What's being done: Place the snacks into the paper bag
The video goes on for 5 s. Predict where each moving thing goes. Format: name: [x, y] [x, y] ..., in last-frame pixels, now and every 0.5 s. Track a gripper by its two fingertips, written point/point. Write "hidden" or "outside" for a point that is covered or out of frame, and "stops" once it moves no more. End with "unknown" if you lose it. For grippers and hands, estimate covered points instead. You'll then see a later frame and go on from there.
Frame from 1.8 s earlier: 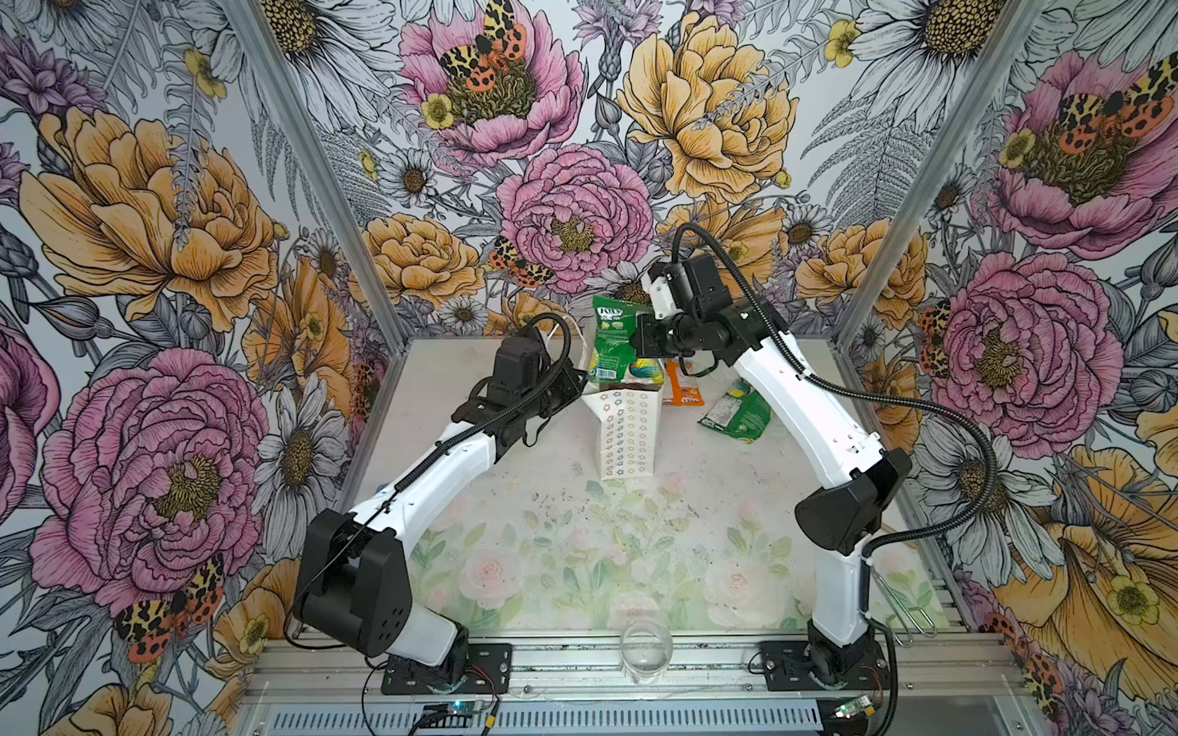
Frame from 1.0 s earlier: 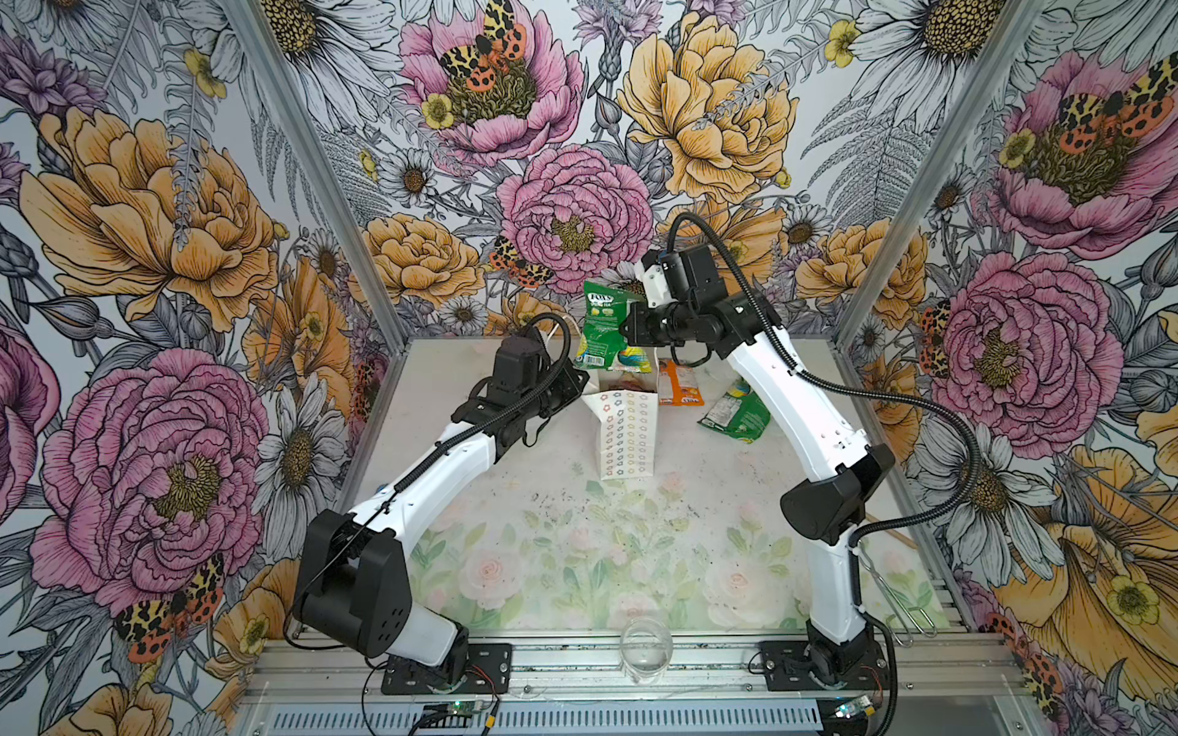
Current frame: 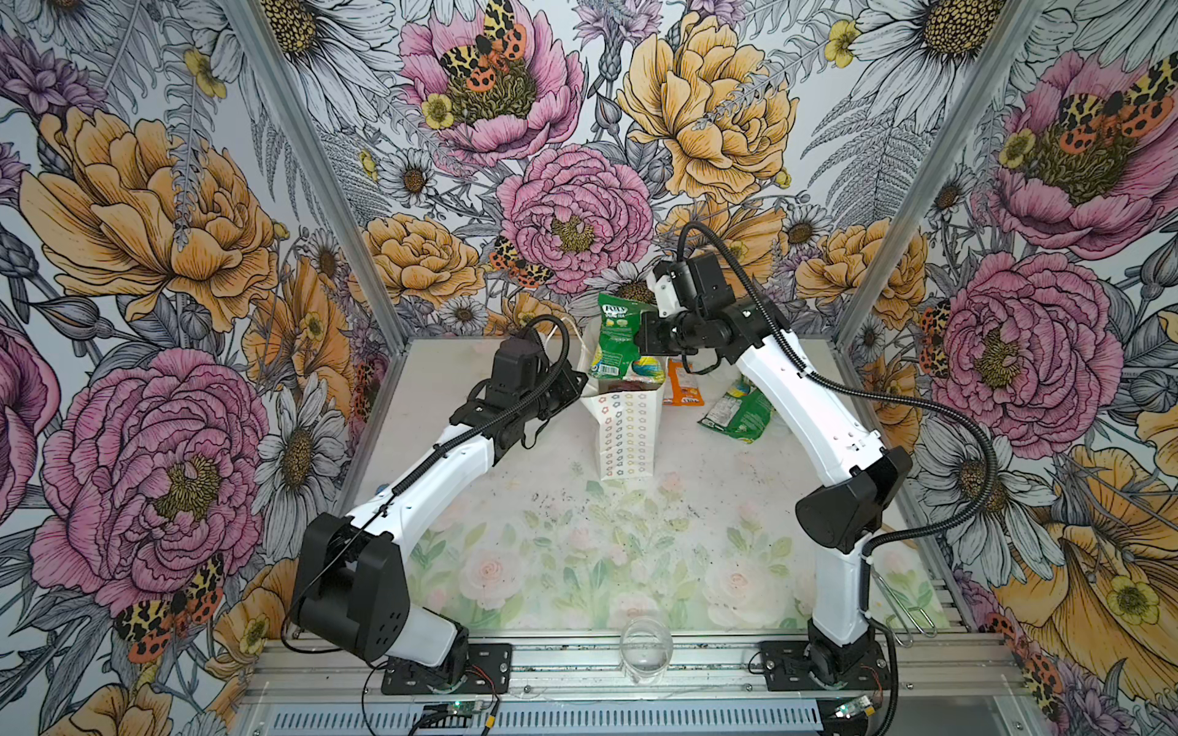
green snack pouch: [628, 342] [629, 353] [630, 360] [630, 365] [630, 366] [630, 364] [630, 365] [631, 366] [630, 366] [624, 364] [618, 367]

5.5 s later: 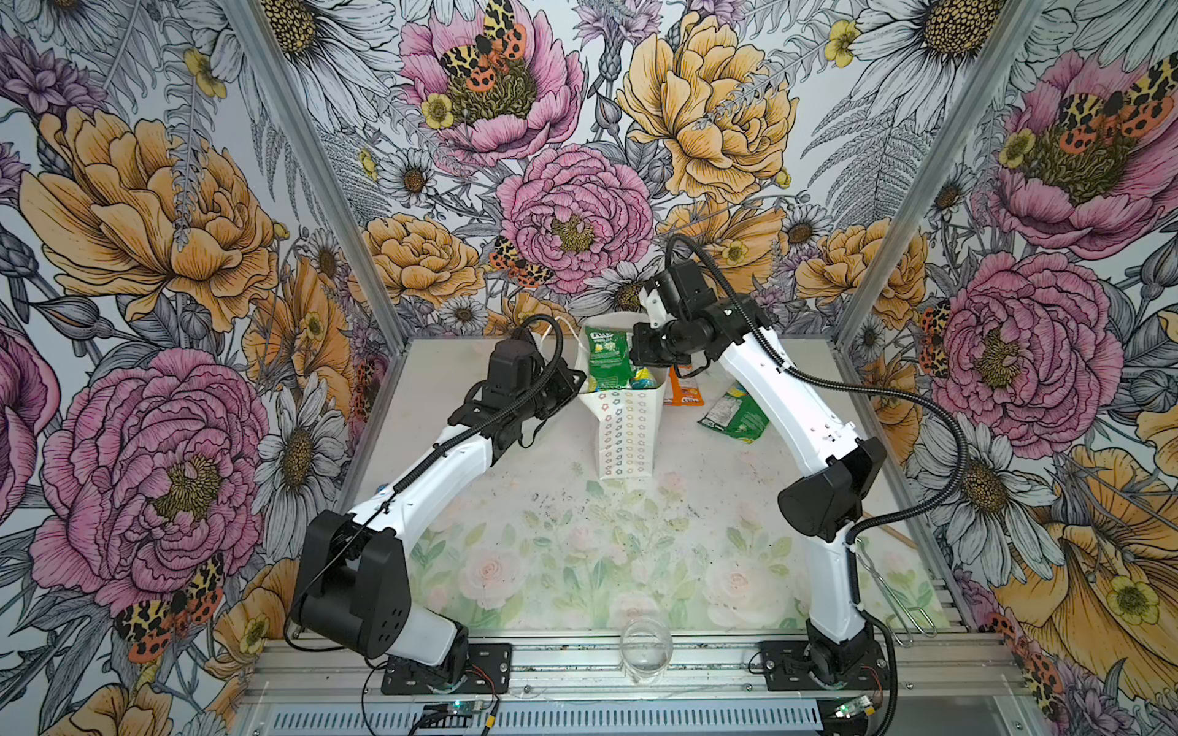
robot's right gripper: [632, 355]/[635, 356] [633, 363]/[644, 364] [630, 349]/[648, 351] [672, 337]/[697, 339] [758, 365]/[799, 378] [768, 394]/[809, 417] [750, 394]/[788, 419] [737, 396]/[773, 423] [733, 405]/[768, 430] [730, 412]/[764, 435] [737, 416]/[753, 426]

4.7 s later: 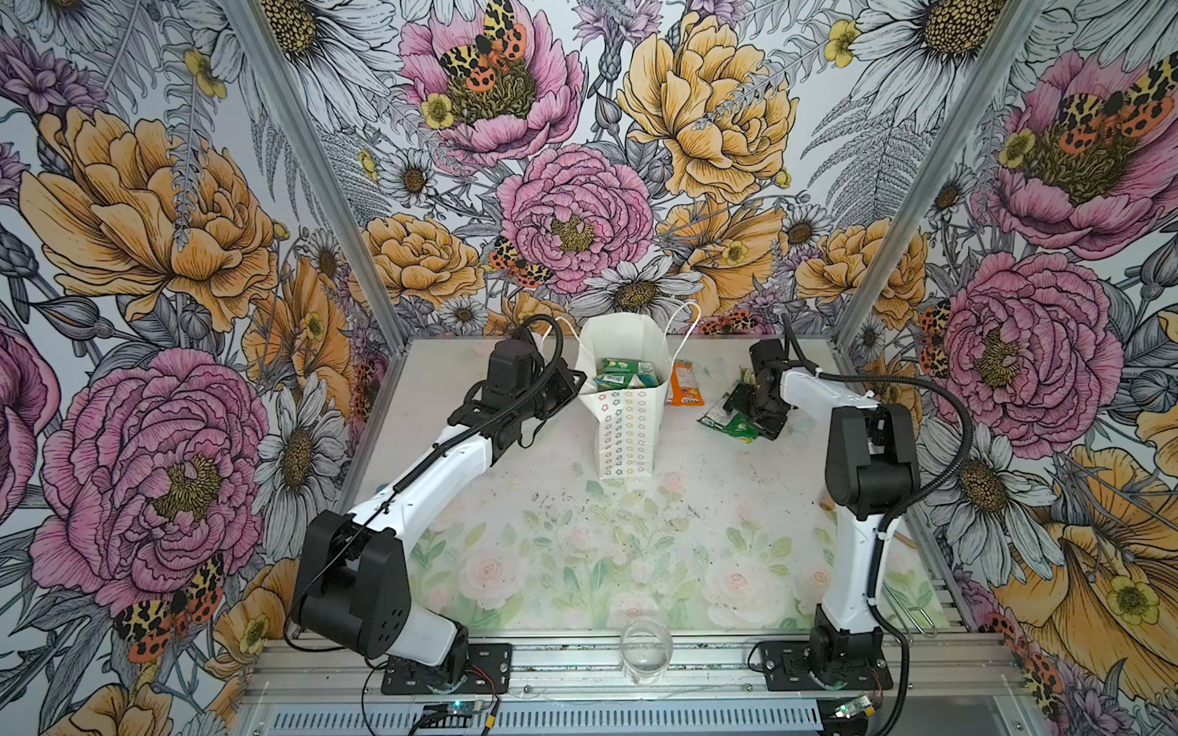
green candy packet with white label: [738, 410] [739, 410] [743, 393] [752, 324] [747, 243] [662, 269] [626, 300] [628, 327] [632, 339] [630, 345] [625, 351]
robot's right gripper: [731, 413]/[760, 432] [741, 416]/[749, 421] [746, 406]/[753, 410] [756, 332]/[763, 335] [748, 259]/[754, 260] [653, 272]/[658, 273] [630, 309]/[635, 310] [637, 334]/[643, 335] [644, 342]/[650, 343] [634, 351]/[641, 351] [631, 354]/[638, 354]

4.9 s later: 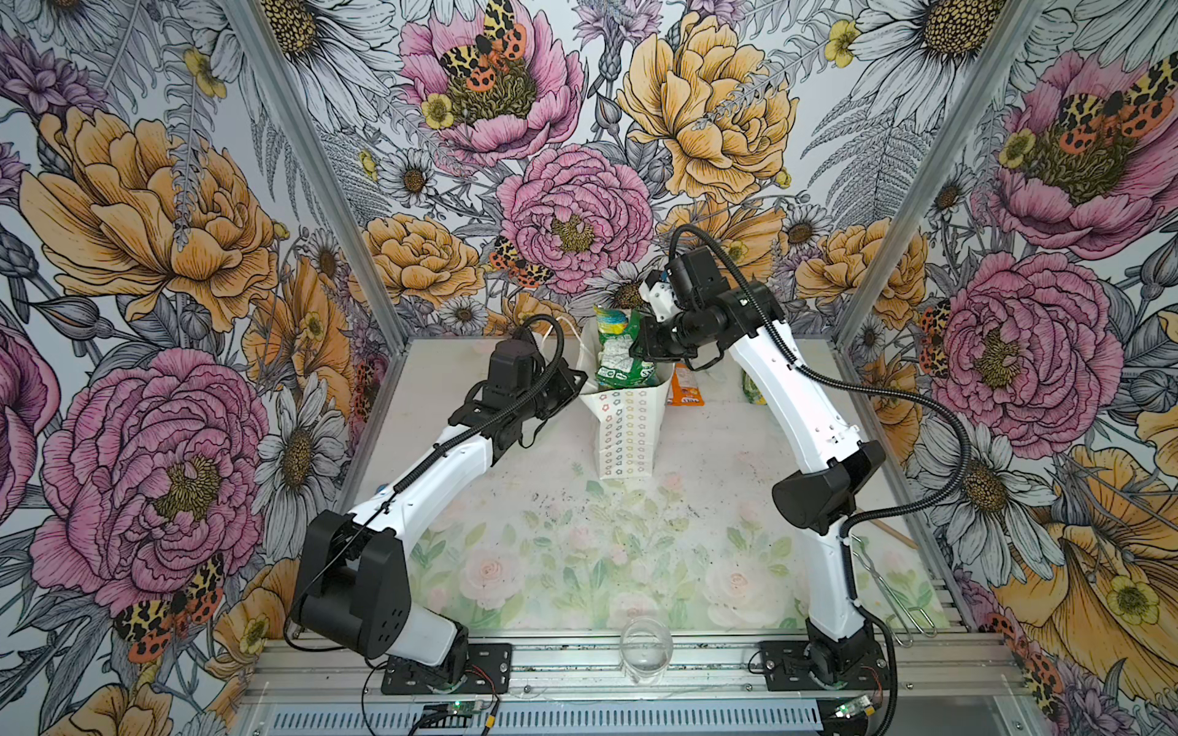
green candy packet with white label: [626, 350] [624, 355] [622, 361] [621, 367] stops
robot's right gripper: [632, 353]/[638, 353] [632, 358]/[638, 358] [632, 364]/[639, 364] [631, 372]/[637, 371] [631, 375]/[638, 374] [626, 372]/[648, 369] [626, 370]/[650, 368] [633, 357]/[661, 354] [686, 342]/[722, 338] [740, 370]/[784, 372] [780, 376]/[821, 391]

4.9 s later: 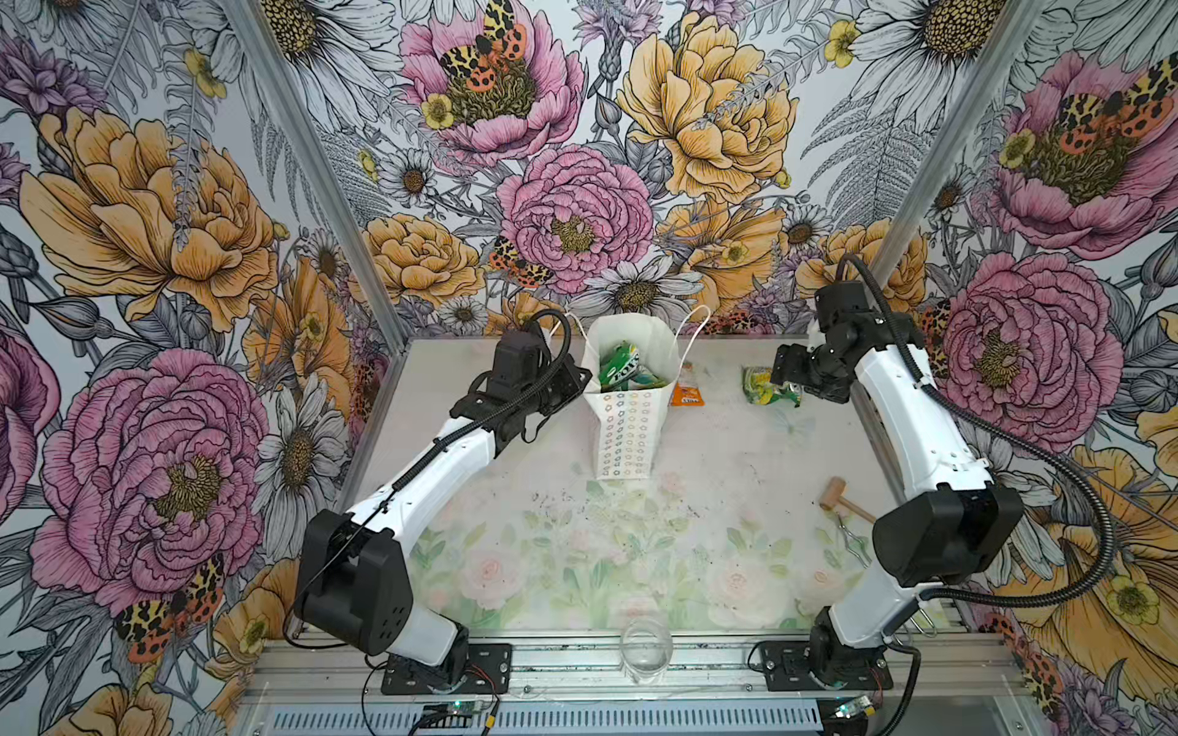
yellow-green candy packet: [771, 385] [771, 385] [771, 385] [771, 385] [771, 385] [771, 385] [771, 386] [773, 386] [773, 385] [761, 396] [747, 406]
robot's right gripper: [774, 379]/[816, 391] [781, 366]/[813, 391] [773, 366]/[796, 397] [770, 373]/[789, 405] [768, 371]/[786, 403] [770, 382]/[786, 412] [775, 388]/[785, 406] [779, 395]/[780, 398] [778, 396]/[779, 396] [772, 403]/[773, 404] [758, 421]/[759, 421]

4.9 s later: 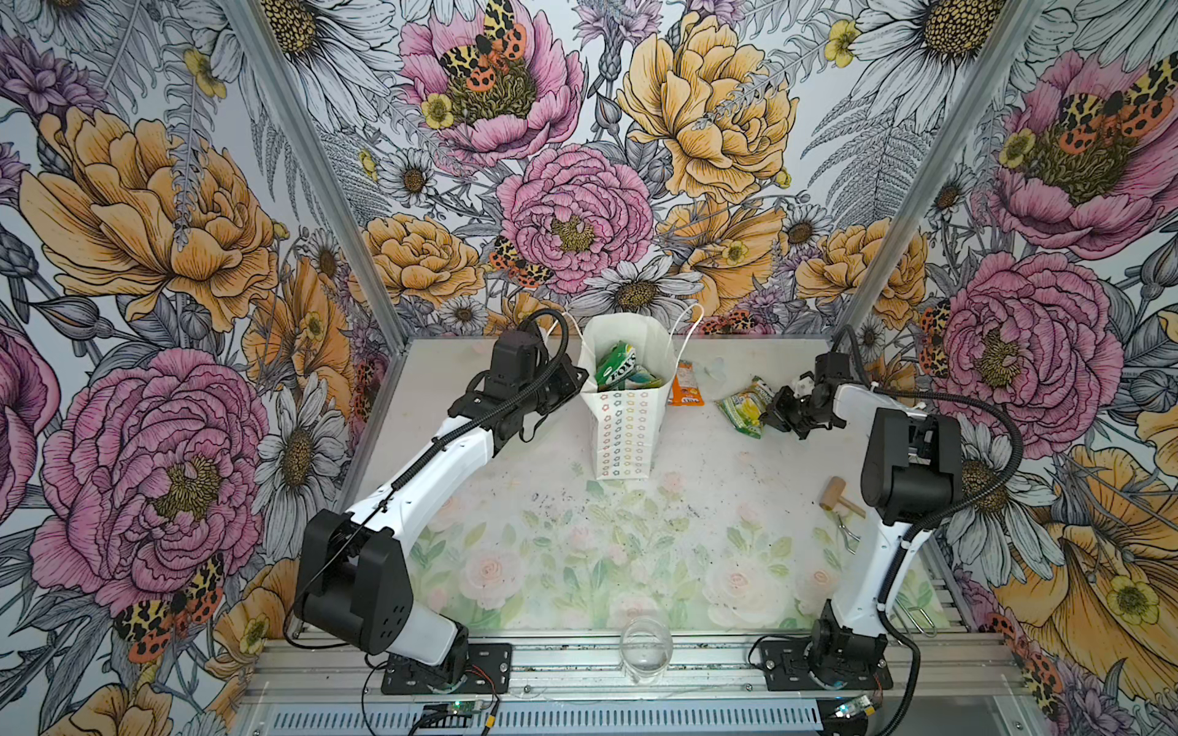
yellow-green candy packet: [749, 407] [740, 402] [734, 393] [745, 351] [772, 287] [733, 267] [676, 281] [644, 301] [639, 320] [641, 343] [636, 355]
robot's right gripper: [760, 418]/[761, 419] [748, 418]/[748, 418] [748, 401]/[748, 402] [760, 359]/[761, 359] [790, 296]/[790, 296] [755, 279]/[755, 280] [697, 292]/[697, 292] [663, 306]/[663, 306] [656, 320]/[656, 320] [659, 339]/[660, 339] [650, 356]/[651, 356]

